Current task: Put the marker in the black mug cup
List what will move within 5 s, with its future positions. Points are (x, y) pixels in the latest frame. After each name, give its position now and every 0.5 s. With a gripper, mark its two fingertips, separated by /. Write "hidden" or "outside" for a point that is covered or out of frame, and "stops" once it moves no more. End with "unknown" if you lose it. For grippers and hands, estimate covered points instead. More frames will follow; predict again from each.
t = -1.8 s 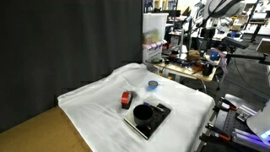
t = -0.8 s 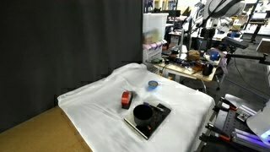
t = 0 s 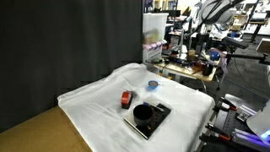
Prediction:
gripper: (198, 57)/(196, 60) (178, 64)/(177, 67) (175, 64)/(174, 67) (172, 64)/(171, 67) (165, 64)/(164, 67) (164, 65)/(163, 67) (165, 65)/(164, 68) (163, 68)/(162, 70) (159, 72)/(159, 75) (161, 76)/(162, 80) (155, 74)/(156, 79)

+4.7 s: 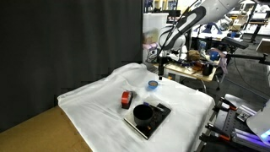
gripper: (160, 76)/(161, 80) (155, 75)/(156, 79) (155, 75)/(156, 79) (154, 77)/(155, 81) (155, 85)/(157, 89) (159, 93)/(160, 97) (159, 94)/(161, 98) (160, 97)/(161, 101) (154, 98)/(156, 103) (155, 100)/(156, 105) (158, 102)/(159, 107)

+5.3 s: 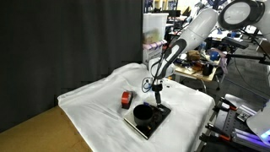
gripper: (158, 103)/(159, 107) (156, 103)/(158, 108) (153, 103)/(154, 109) (152, 104)/(153, 109) (152, 104)/(153, 109) (152, 104)/(153, 109) (152, 104)/(153, 109) (151, 102)/(153, 107) (151, 104)/(154, 111) stops

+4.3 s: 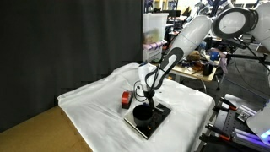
marker with blue cap: (153, 107) (153, 107) (153, 108) (153, 108) (154, 107) (154, 106) (154, 102) (154, 97) (152, 93) (145, 88) (135, 85)
gripper: (151, 105)/(153, 112) (151, 106)/(153, 113) (151, 106)/(153, 113) (151, 106)/(152, 110) (152, 107)/(152, 109) (152, 107)/(152, 108) (153, 101)/(153, 102) (154, 97)/(154, 98) (153, 93)/(153, 94) (144, 88)/(144, 89) (136, 84)/(136, 86)

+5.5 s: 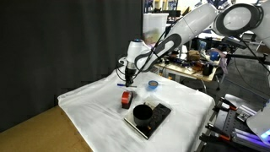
marker with blue cap: (127, 86) (118, 86) (113, 90) (116, 93) (118, 93) (126, 104) (130, 107) (134, 109) (137, 111) (139, 112) (139, 112)
gripper: (127, 85)/(127, 86) (118, 85)/(118, 86) (113, 89)/(113, 91) (115, 92)/(116, 94) (118, 92)/(119, 93) (126, 103)/(127, 105) (129, 105)/(130, 107) (134, 111)/(135, 112) stops

